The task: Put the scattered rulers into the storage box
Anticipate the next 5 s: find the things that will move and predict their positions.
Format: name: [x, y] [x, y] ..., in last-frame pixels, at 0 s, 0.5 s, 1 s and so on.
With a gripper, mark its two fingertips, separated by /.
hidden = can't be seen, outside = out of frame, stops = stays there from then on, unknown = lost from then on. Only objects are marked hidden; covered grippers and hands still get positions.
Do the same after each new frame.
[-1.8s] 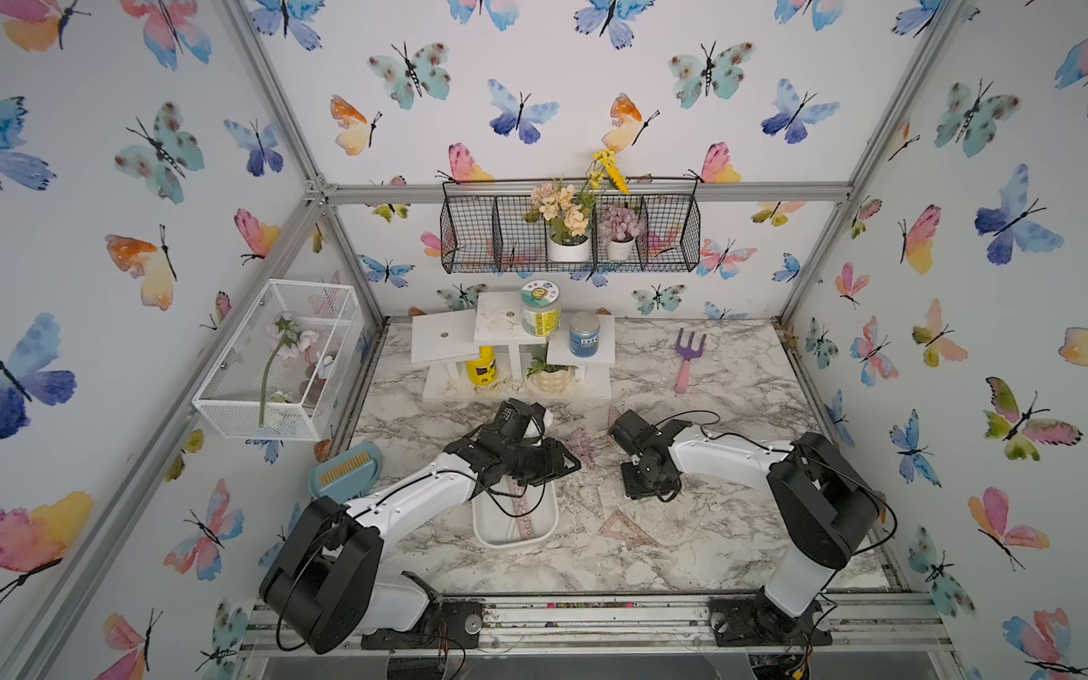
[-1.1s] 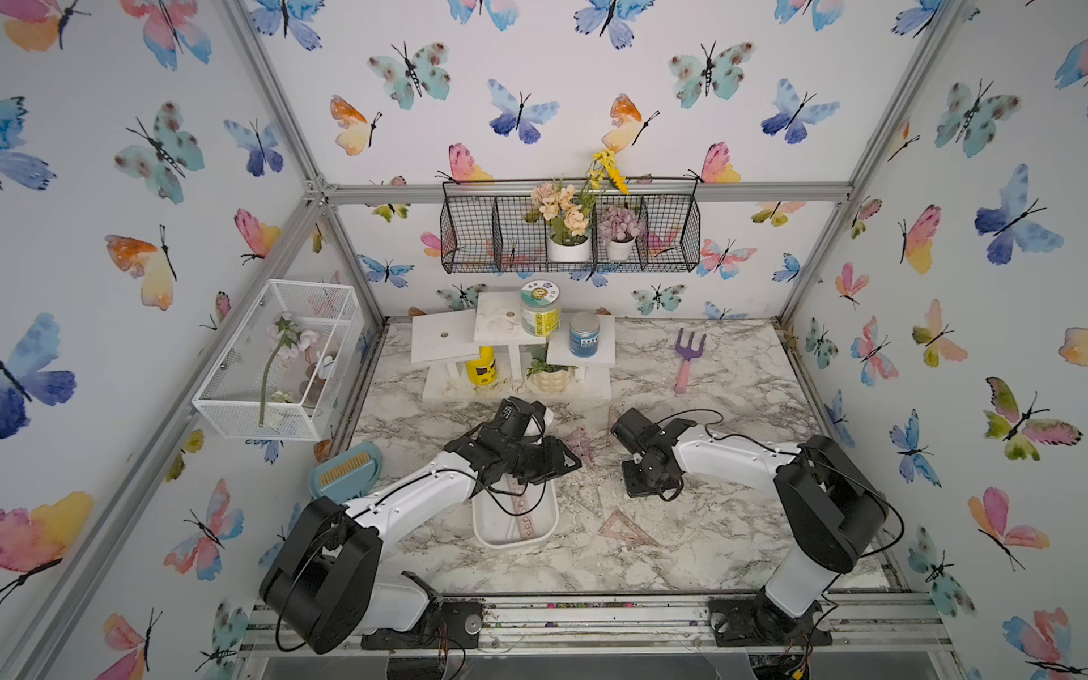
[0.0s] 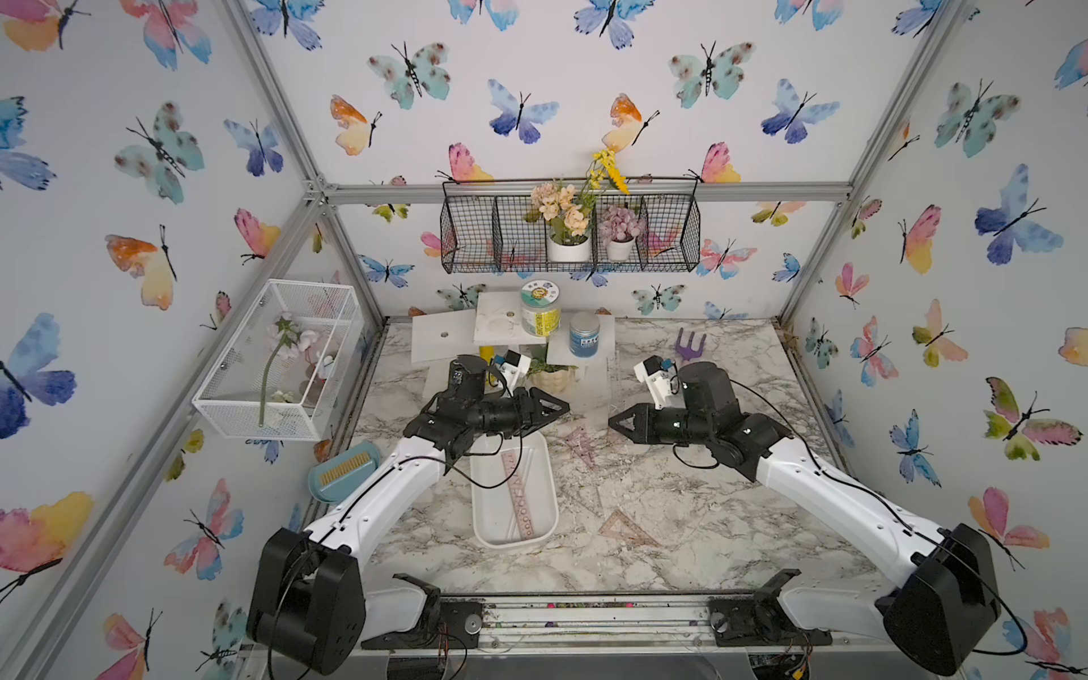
clear straight ruler: [614, 403] [594, 391] [587, 386] [585, 387] [585, 388] [580, 389] [543, 404] [527, 468] [528, 494] stops
left gripper: [569, 405]/[568, 411] [572, 393]/[570, 401] [574, 380]/[573, 388] [581, 377]/[580, 386] [584, 381]/[584, 386] [582, 386]/[582, 389] [546, 403]/[546, 406] [528, 459]/[528, 463] [522, 480]/[520, 484] [526, 461]/[522, 470] [530, 441]/[526, 449]
right gripper: [609, 420]/[609, 423] [588, 415]/[588, 418] [582, 414]/[582, 418] [580, 415]/[580, 418] [580, 415]/[580, 418] [588, 411]/[588, 420] [607, 400]/[607, 409] [605, 416]/[607, 425] [607, 419]/[609, 428] [620, 437]/[624, 445] [627, 451]/[635, 458]

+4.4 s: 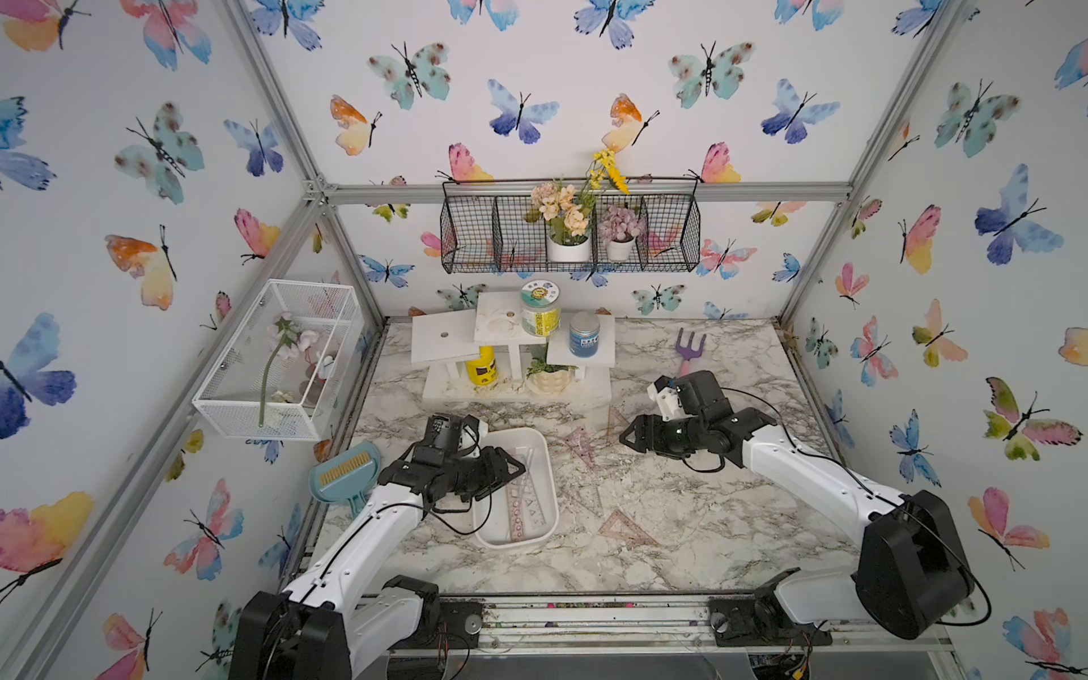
left gripper: [525, 464]/[522, 473] [529, 444]/[526, 452] [549, 435]/[543, 444] [572, 427]/[561, 436] [600, 427]/[582, 432] [614, 434]/[594, 435] [615, 435]/[598, 433] [613, 436]/[597, 434] [608, 449]/[594, 446] [604, 469]/[592, 464] [593, 442]/[578, 440]
right gripper: [619, 435]/[622, 444] [626, 449]/[634, 456] [632, 447]/[644, 453] [630, 432]/[644, 436] [647, 430]/[658, 436] [654, 433]/[663, 440] [652, 435]/[660, 441] [652, 437]/[661, 443] [654, 437]/[663, 444] [655, 436]/[663, 442] [634, 423]/[645, 430]

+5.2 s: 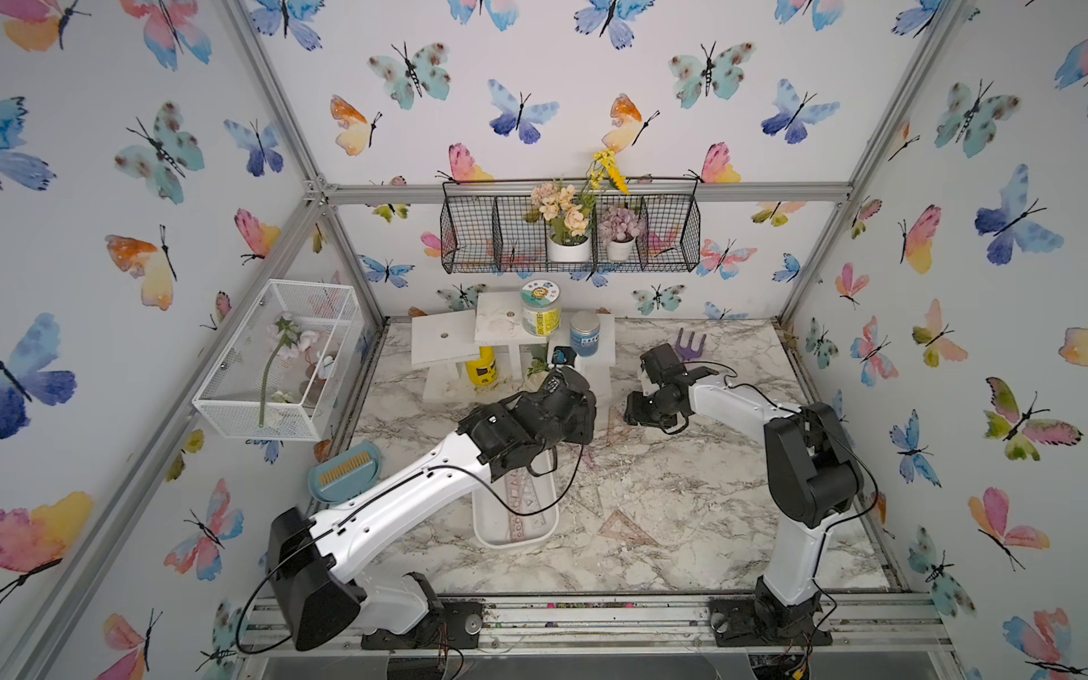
small brownish triangle ruler: [619, 422] [619, 422] [619, 430] [622, 448] [639, 475] [648, 486] stops
left gripper: [588, 427]/[571, 427] [530, 437]/[513, 440] [533, 442]/[516, 445] [536, 442]/[519, 446] [552, 450]/[535, 453] [580, 464]/[563, 469] [622, 482]/[601, 481] [639, 492]/[616, 488] [643, 493]/[621, 490] stops
right gripper: [624, 416]/[636, 423] [615, 425]/[627, 427] [617, 431]/[626, 433] [619, 450]/[627, 451] [637, 476]/[645, 478] [648, 484]/[656, 486] [666, 489]/[675, 493] [677, 502]/[685, 507] [678, 507]/[687, 512] stops

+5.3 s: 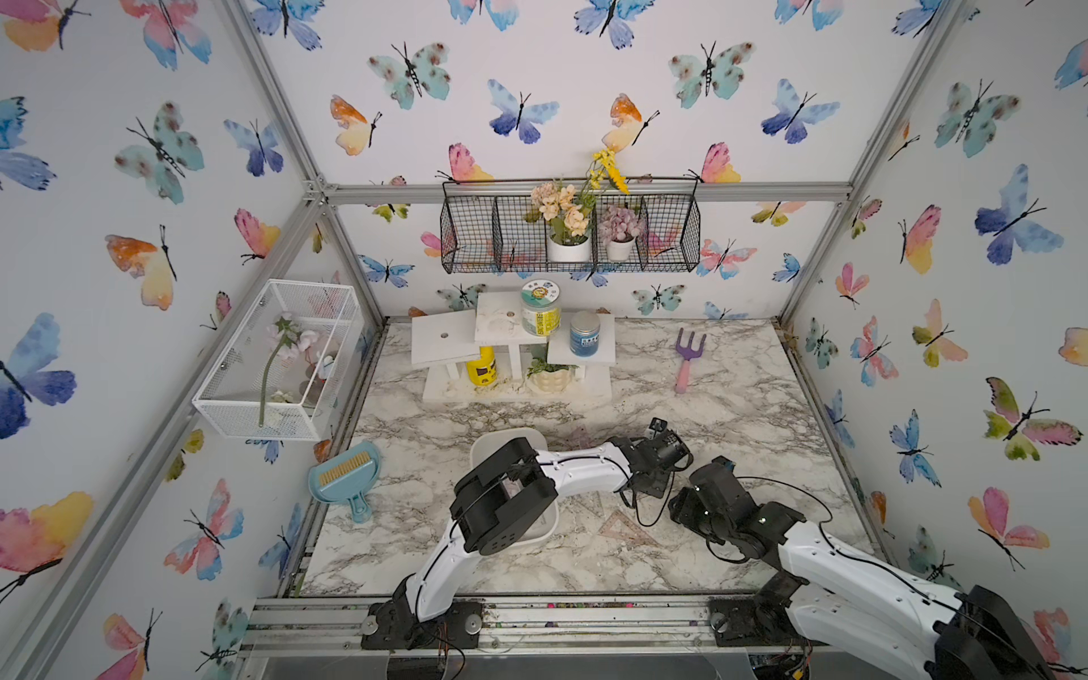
small brownish triangle ruler: [648, 486] [653, 488] [653, 488] [653, 488] [653, 488] [654, 487] [661, 481] [657, 469] [641, 450] [566, 448] [516, 465]
left gripper: [634, 496]/[624, 493] [627, 491]/[620, 490] [626, 491]/[619, 490] [626, 491]/[619, 490] [626, 491]/[619, 490] [626, 491]/[619, 490] [617, 488]/[610, 486] [593, 465]/[583, 463] [557, 433]/[547, 434] [512, 430]/[505, 433] [492, 435]/[487, 438]
right gripper: [668, 507]/[675, 515] [673, 486]/[678, 496] [668, 485]/[673, 494] [665, 483]/[670, 491] [663, 484]/[667, 490] [664, 478]/[666, 482] [664, 469]/[665, 473] [657, 458]/[658, 462] [643, 442]/[644, 446] [568, 442]/[569, 445] [519, 456]/[521, 460]

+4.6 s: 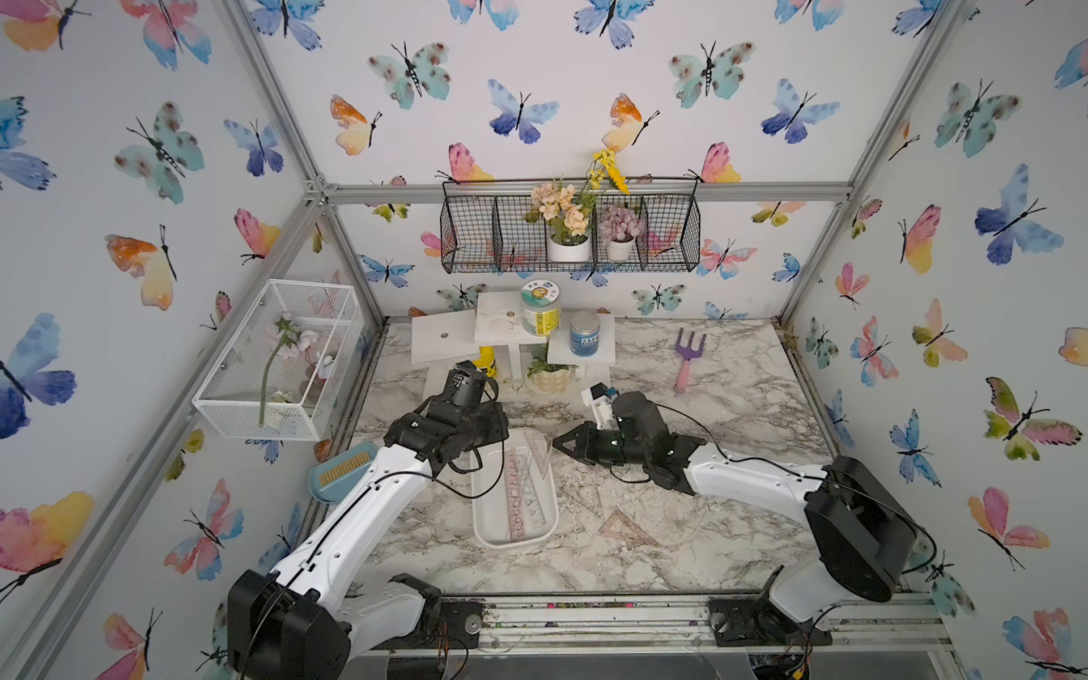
small brownish triangle ruler: [549, 449] [513, 467] [507, 475] [506, 482] stops
pink triangle ruler: [580, 447] hidden hidden [580, 447] [580, 447] [580, 447] [580, 447] [580, 447] [580, 447] [587, 456] [619, 467]
left gripper: [503, 430]/[496, 433] [492, 435]/[487, 439] [495, 435]/[490, 439] [502, 433]/[497, 436] [537, 444]/[531, 448] [554, 450]/[549, 454] [546, 452]/[541, 456] [534, 448]/[529, 451] stops
right gripper: [551, 442]/[552, 445] [516, 457]/[518, 461] [510, 456]/[517, 465] [537, 434]/[545, 445] [586, 444]/[597, 452] [593, 455]/[606, 459] [576, 449]/[590, 452] [562, 446]/[576, 449] [559, 447]/[569, 450] [568, 457]/[576, 461] [600, 467]/[609, 471]

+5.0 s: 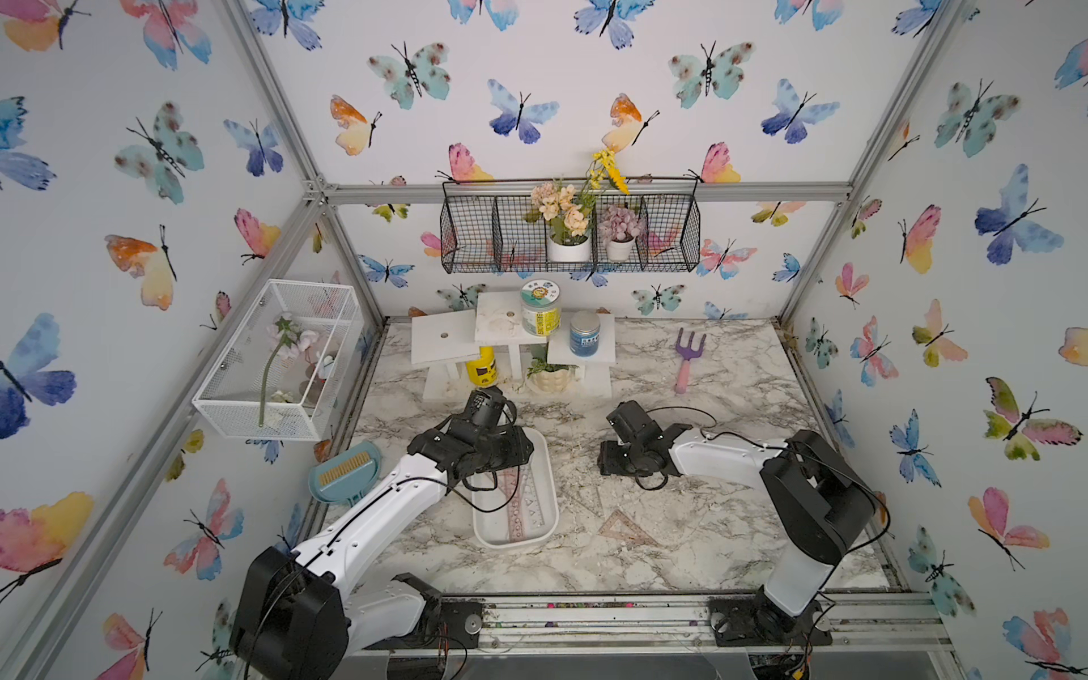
pink triangle ruler: [619, 467] [636, 470] [647, 473] [653, 475] stops
left gripper: [534, 449]/[529, 452] [564, 457]/[559, 461] [584, 464]/[579, 467] [596, 468]/[591, 472] [605, 471]/[600, 474] [607, 471]/[602, 474] [608, 471]/[603, 475] [616, 473]/[611, 476] [626, 473]/[621, 476] stops
right gripper: [600, 467]/[609, 471] [617, 467]/[626, 471] [630, 466]/[639, 469] [639, 463]/[649, 466] stops

